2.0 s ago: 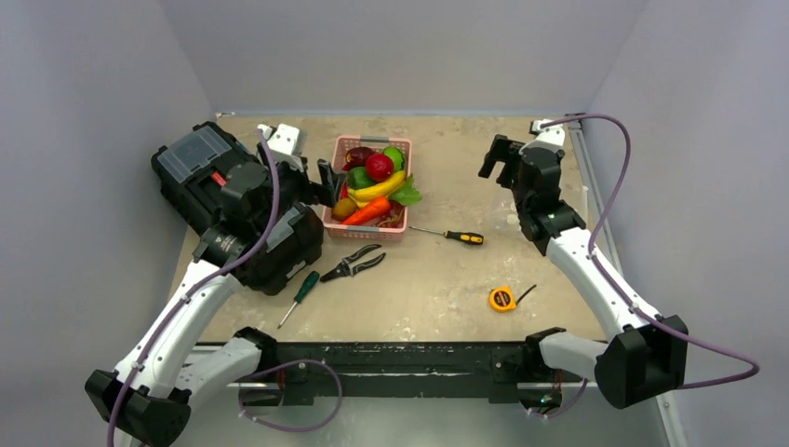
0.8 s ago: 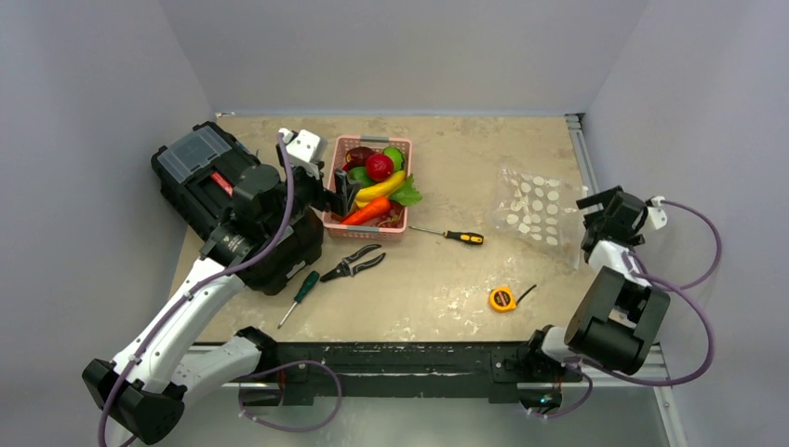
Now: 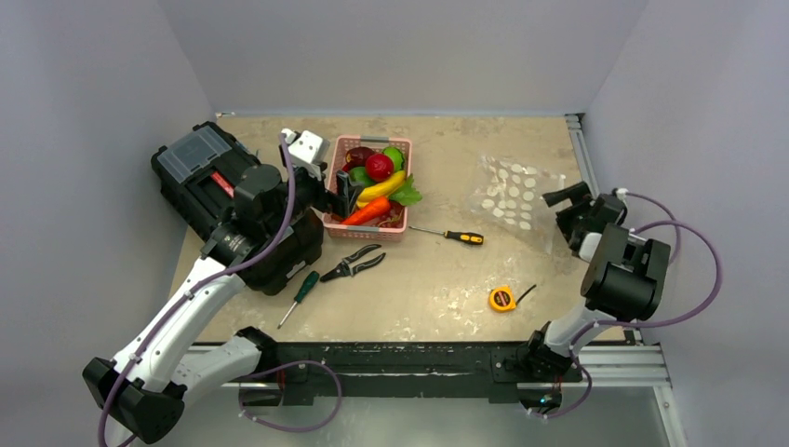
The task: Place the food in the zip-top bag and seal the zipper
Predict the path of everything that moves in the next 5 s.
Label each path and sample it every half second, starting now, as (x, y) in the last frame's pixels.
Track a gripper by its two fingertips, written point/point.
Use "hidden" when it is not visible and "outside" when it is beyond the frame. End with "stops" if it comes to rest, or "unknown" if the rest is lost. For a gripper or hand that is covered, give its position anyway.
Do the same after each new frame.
clear zip-top bag with white dots: (517, 200) (472, 179) (471, 179) (469, 176) (468, 173) (470, 170) (454, 184) (440, 196) (434, 200) (430, 204) (426, 209)
robot's left gripper: (328, 164)/(363, 184) (330, 165)/(365, 185) (332, 166)/(367, 186) (334, 167)/(368, 186) (336, 167)/(369, 187) (341, 170)/(373, 189) (354, 174)/(384, 194) (384, 195)/(413, 219) (386, 204)/(408, 220) (392, 208)/(399, 214) (394, 212)/(395, 213)
robot's right gripper: (544, 194)/(557, 220) (509, 185)/(525, 205) (506, 190)/(511, 201) (502, 184)/(504, 189) (486, 178)/(487, 182) (494, 157)/(495, 157) (476, 152)/(477, 152) (412, 193)/(413, 193) (409, 188)/(410, 189) (402, 189)/(403, 190) (397, 193)/(419, 198)

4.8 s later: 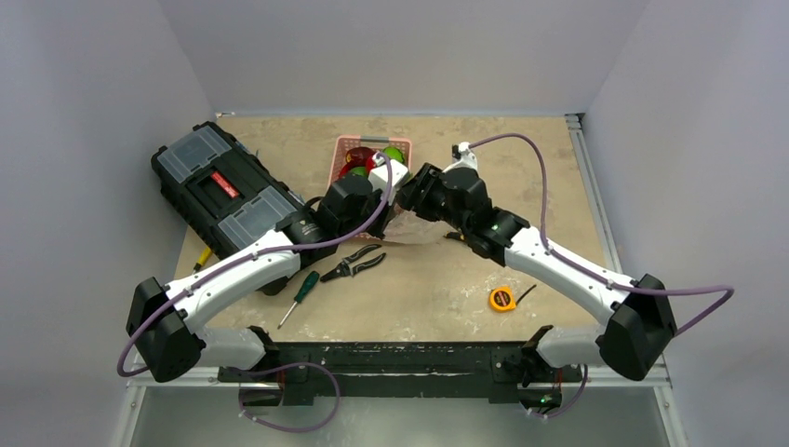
clear zip-top bag with white dots: (427, 210) (425, 206) (423, 205) (423, 205) (423, 206) (422, 208) (423, 210) (437, 206) (514, 183) (481, 206) (463, 220)
robot's left gripper: (394, 213)/(395, 213) (393, 211)/(393, 211) (391, 210)/(392, 210) (393, 212)/(394, 212) (396, 214)/(396, 215) (396, 215)/(396, 215) (396, 215)/(397, 216) (392, 213)/(402, 219) (376, 195)/(399, 211) (363, 190)/(389, 205) (354, 186)/(390, 203)
robot's right gripper: (393, 193)/(406, 198) (421, 196)/(453, 199) (430, 206)/(460, 216) (424, 200)/(451, 213) (408, 197)/(433, 206) (414, 199)/(432, 205) (424, 189)/(438, 193) (436, 191)/(437, 192) (548, 171)/(550, 172) (458, 196)/(460, 196) (435, 216)/(437, 216)

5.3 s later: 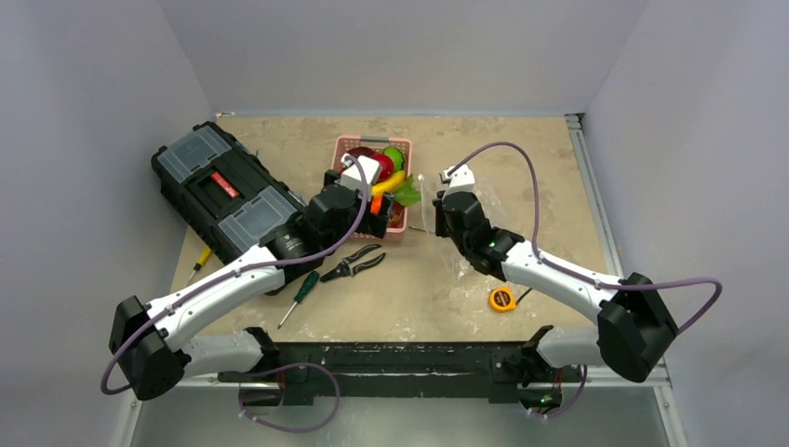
clear zip-top bag with white dots: (464, 222) (479, 228) (477, 231) (477, 231) (477, 231) (476, 231) (474, 231) (476, 229) (465, 224) stops
red toy apple: (380, 167) (380, 167) (380, 168) (381, 170) (381, 173) (394, 188) (435, 227) (442, 223) (432, 226) (435, 232) (441, 240)
robot's left gripper: (352, 194)/(388, 209) (357, 188)/(387, 204) (367, 162)/(399, 167) (369, 163)/(392, 163) (371, 167)/(389, 168) (379, 184)/(396, 185) (430, 217)/(441, 220) (434, 214)/(446, 216) (420, 221)/(435, 221) (423, 225)/(439, 225) (411, 216)/(438, 219)
robot's right gripper: (438, 211)/(440, 211) (458, 212)/(459, 212) (454, 213)/(455, 213) (455, 214)/(456, 214) (455, 215)/(456, 215) (455, 214)/(456, 214) (450, 213)/(451, 212) (456, 214)/(457, 214) (451, 207)/(452, 207) stops

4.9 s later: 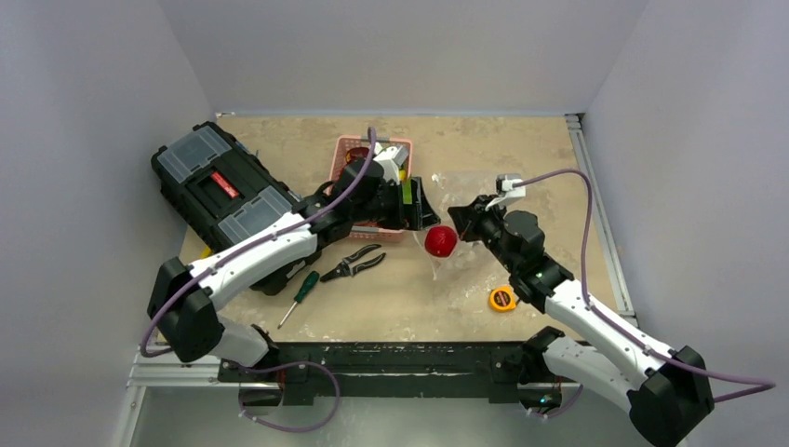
clear zip-top bag with white dots: (464, 228) (457, 224) (470, 224) (463, 218) (475, 223) (472, 225) (484, 227) (473, 227) stops
red toy apple: (440, 241) (449, 239) (465, 245) (451, 245) (469, 248) (461, 252) (487, 249) (465, 257) (466, 256) (478, 252) (470, 255)
robot's left gripper: (412, 218)/(439, 221) (418, 222)/(433, 224) (452, 233)/(456, 234) (439, 212)/(443, 214) (457, 235)/(461, 236) (423, 224)/(446, 234) (371, 204)/(403, 212) (354, 182)/(386, 188) (367, 155)/(398, 152) (372, 161)/(399, 153) (379, 162)/(400, 152)
robot's right gripper: (449, 208)/(450, 208) (456, 195)/(457, 195) (486, 192)/(487, 192) (492, 192)/(493, 192) (470, 197)/(471, 197) (486, 194)/(487, 194) (485, 197)/(486, 197) (484, 199)/(485, 199) (480, 200)/(481, 199) stops

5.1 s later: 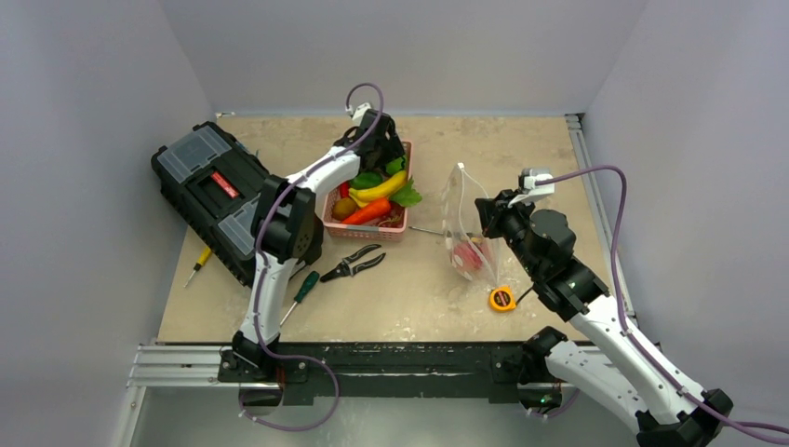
red toy apple: (467, 256) (467, 256) (470, 254) (477, 252) (481, 250) (485, 248) (485, 249) (458, 250) (478, 255) stops
green striped toy watermelon: (392, 161) (388, 152) (400, 179) (417, 205) (432, 219) (447, 232) (461, 241) (454, 247) (473, 251) (473, 257) (469, 258)
robot's left gripper: (379, 162)/(400, 152) (368, 150)/(392, 141) (377, 175)/(397, 170) (441, 197)/(449, 203) (448, 199)/(462, 200) (434, 221)/(453, 223) (431, 220)/(455, 224) (422, 209)/(444, 221) (360, 186)/(392, 192) (358, 194)/(389, 201) (361, 162)/(390, 165)

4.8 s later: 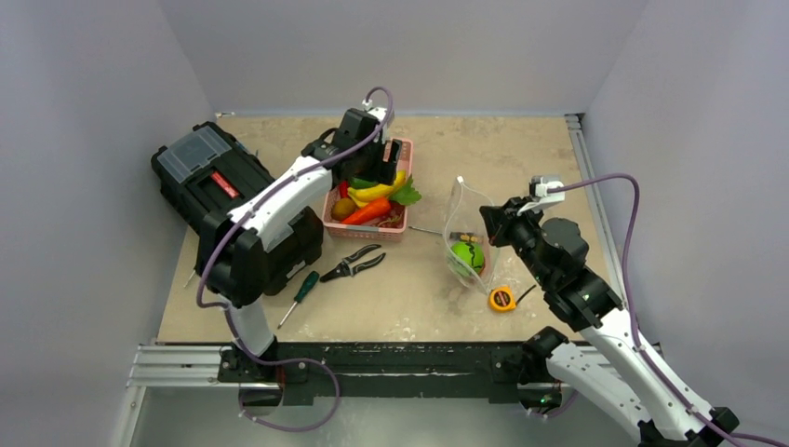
robot's left gripper: (366, 169)/(394, 177) (352, 166)/(382, 161) (347, 179)/(375, 169) (353, 176)/(371, 171) (349, 165)/(363, 161) (347, 168)/(373, 169) (351, 167)/(373, 178) (353, 180)/(378, 193) (355, 183)/(375, 193) (346, 170)/(367, 182) (351, 171)/(375, 177)

